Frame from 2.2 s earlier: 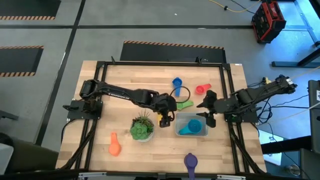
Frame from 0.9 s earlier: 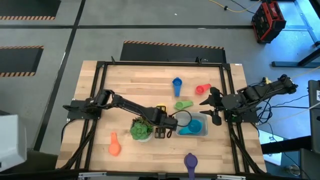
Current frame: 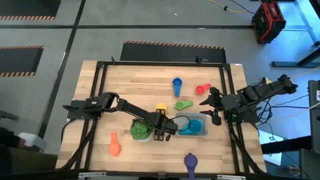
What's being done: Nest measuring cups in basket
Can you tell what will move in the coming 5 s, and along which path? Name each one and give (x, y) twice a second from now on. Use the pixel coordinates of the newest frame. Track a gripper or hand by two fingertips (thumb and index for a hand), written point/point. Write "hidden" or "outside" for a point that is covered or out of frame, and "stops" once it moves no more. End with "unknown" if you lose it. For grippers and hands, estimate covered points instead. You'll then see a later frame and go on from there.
yellow measuring cup: (161, 112) (161, 112) (161, 111) (161, 109) (161, 108) (162, 108) (163, 105) (165, 103) (166, 100) (167, 100) (170, 102)
translucent white plastic container: (33, 142) (33, 141) (36, 141) (38, 141) (40, 142) (40, 142) (39, 141) (38, 141) (37, 141) (35, 141) (38, 139)
human hand: (26, 141)/(31, 148) (31, 137)/(31, 145) (31, 138)/(31, 145) (32, 138)/(32, 145) (35, 138)/(35, 145) (34, 138)/(36, 146) (33, 138)/(35, 146) (32, 138)/(33, 146) (31, 138)/(31, 145) (30, 138)/(30, 145) (33, 136)/(33, 145)
robot's left gripper: (160, 119)/(160, 127) (160, 119)/(159, 125) (159, 119)/(159, 123) (160, 119)/(159, 121) (160, 119)/(160, 119) (161, 117)/(161, 117) (163, 114)/(163, 114) (164, 107)/(164, 107) (165, 106)/(165, 106) (166, 106)/(166, 106) (168, 107)/(168, 107)
robot's right gripper: (200, 112)/(200, 105) (200, 112)/(200, 105) (200, 112)/(200, 105) (200, 112)/(200, 105) (200, 112)/(200, 105) (200, 112)/(200, 105) (199, 112)/(199, 105) (193, 115)/(192, 107) (181, 107)/(182, 99) (178, 105)/(180, 98) (176, 99)/(179, 93)

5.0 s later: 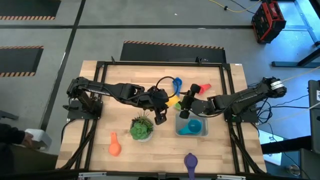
yellow measuring cup: (170, 102) (170, 101) (170, 101) (170, 101) (170, 101) (171, 103) (173, 103) (171, 110) (168, 112) stops
green measuring cup: (183, 105) (183, 105) (183, 105) (183, 105) (183, 105) (183, 105) (183, 105) hidden (214, 96) stops
translucent white plastic container: (38, 139) (37, 139) (38, 141) (39, 142) (36, 141) (39, 140) (30, 136) (39, 141) (36, 139) stops
robot's left gripper: (168, 107)/(168, 107) (168, 107)/(168, 107) (168, 107)/(168, 107) (168, 106)/(168, 107) (168, 105)/(168, 108) (167, 103)/(169, 107) (153, 99)/(155, 103) (149, 98)/(151, 102) stops
robot's right gripper: (176, 99)/(179, 93) (176, 97)/(177, 95) (176, 97)/(176, 95) (176, 97)/(176, 95) (176, 97)/(176, 95) (176, 97)/(176, 96) (177, 98)/(177, 96) (187, 107)/(187, 105) (187, 107)/(188, 105) (182, 110)/(183, 103) (171, 113)/(172, 105)

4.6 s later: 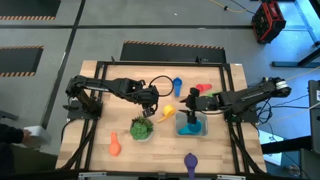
yellow measuring cup: (167, 112) (167, 112) (167, 113) (166, 114) (165, 113) (165, 111) (165, 110) (165, 110) (167, 110) (174, 117) (191, 132)
translucent white plastic container: (37, 137) (38, 137) (38, 135) (37, 135) (38, 137) (38, 139) (38, 139) (37, 138) (36, 137) (30, 129) (21, 134)
human hand: (31, 132)/(30, 140) (30, 132)/(29, 140) (29, 130)/(28, 138) (29, 129)/(29, 137) (31, 132)/(31, 139) (31, 134)/(33, 143) (30, 134)/(31, 142) (33, 133)/(31, 141) (35, 135)/(35, 143) (25, 127)/(23, 133) (18, 131)/(18, 137)
robot's left gripper: (151, 98)/(152, 102) (151, 98)/(152, 102) (151, 98)/(152, 102) (151, 98)/(152, 102) (151, 98)/(152, 102) (151, 98)/(152, 102) (151, 98)/(152, 102) (151, 98)/(152, 102) (145, 95)/(146, 100) (131, 106)/(131, 110) (132, 112)/(132, 116)
robot's right gripper: (179, 110)/(179, 102) (170, 113)/(171, 105) (167, 112)/(166, 105) (168, 113)/(167, 105) (168, 110)/(167, 104) (167, 108)/(168, 102) (170, 106)/(171, 101) (169, 105)/(169, 104) (170, 102)/(170, 102) (177, 110)/(177, 110) (196, 124)/(196, 124)

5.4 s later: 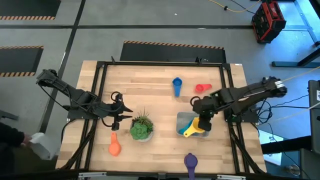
translucent white plastic container: (43, 146) (37, 137) (44, 135) (41, 138) (39, 141) (39, 140) (39, 128) (35, 112) (26, 114) (15, 113) (7, 117)
human hand: (32, 138)/(29, 145) (33, 134)/(31, 142) (35, 134)/(32, 141) (34, 135)/(32, 142) (33, 136)/(32, 144) (34, 136)/(34, 144) (32, 123)/(34, 132) (26, 105)/(31, 112) (20, 108)/(24, 113) (12, 117)/(15, 120) (6, 126)/(9, 128)

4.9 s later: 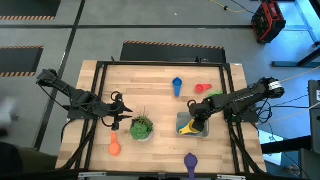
translucent white plastic container: (6, 112) (14, 128) (28, 121) (26, 138) (36, 138) (39, 139) (38, 139) (41, 139) (40, 138) (40, 140) (37, 139)
human hand: (5, 124)/(9, 125) (10, 130)/(13, 134) (16, 130)/(22, 136) (18, 133)/(22, 142) (28, 134)/(29, 142) (32, 135)/(30, 143) (31, 136)/(29, 143) (34, 134)/(31, 142) (33, 134)/(31, 143) (32, 135)/(33, 143) (30, 134)/(28, 143)
robot's right gripper: (197, 122)/(198, 119) (200, 122)/(201, 118) (195, 137)/(196, 133) (198, 158)/(197, 154) (195, 169)/(194, 164) (193, 168)/(192, 163) (190, 163)/(189, 158) (188, 162)/(188, 154) (189, 163)/(189, 149) (195, 162)/(195, 148) (195, 162)/(195, 148)

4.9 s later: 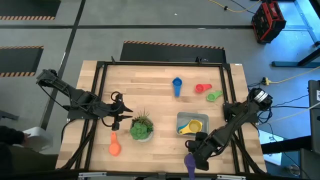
purple measuring cup: (191, 164) (191, 164) (191, 164) (191, 164) (190, 163) (189, 162) (185, 161) (176, 156) (157, 137) (143, 114) (141, 94)
robot's left gripper: (133, 112)/(133, 117) (133, 112)/(133, 117) (133, 112)/(133, 117) (133, 112)/(133, 117) (133, 112)/(133, 117) (133, 112)/(133, 117) (133, 112)/(133, 117) (133, 112)/(133, 117) (133, 112)/(133, 117) (134, 112)/(134, 117) (136, 103)/(137, 107)
robot's right gripper: (195, 161)/(196, 148) (193, 167)/(193, 153) (193, 167)/(193, 153) (192, 167)/(192, 153) (191, 166)/(190, 152) (190, 164)/(190, 152) (187, 163)/(186, 151) (180, 161)/(178, 148) (158, 139)/(158, 126) (143, 118)/(144, 106) (144, 96)/(144, 86)

